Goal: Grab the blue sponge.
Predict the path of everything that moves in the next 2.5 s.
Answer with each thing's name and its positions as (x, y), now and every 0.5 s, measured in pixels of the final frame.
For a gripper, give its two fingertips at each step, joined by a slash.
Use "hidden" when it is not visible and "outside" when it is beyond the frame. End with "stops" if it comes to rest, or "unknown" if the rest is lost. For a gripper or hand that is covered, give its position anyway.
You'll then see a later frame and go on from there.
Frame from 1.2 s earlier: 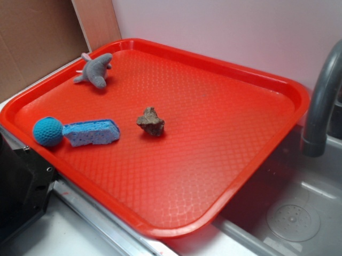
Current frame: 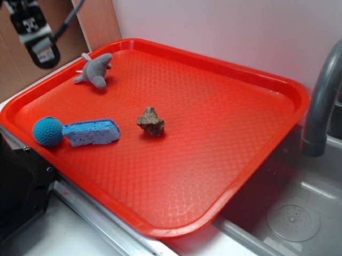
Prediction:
blue sponge: (91, 133) (91, 133) (91, 133) (91, 133) (91, 133) (88, 113)
robot's right gripper: (49, 41)/(62, 61) (76, 72)/(82, 98) (89, 102)/(89, 130) (99, 120)/(97, 149) (99, 130)/(98, 145) (96, 121)/(98, 132)

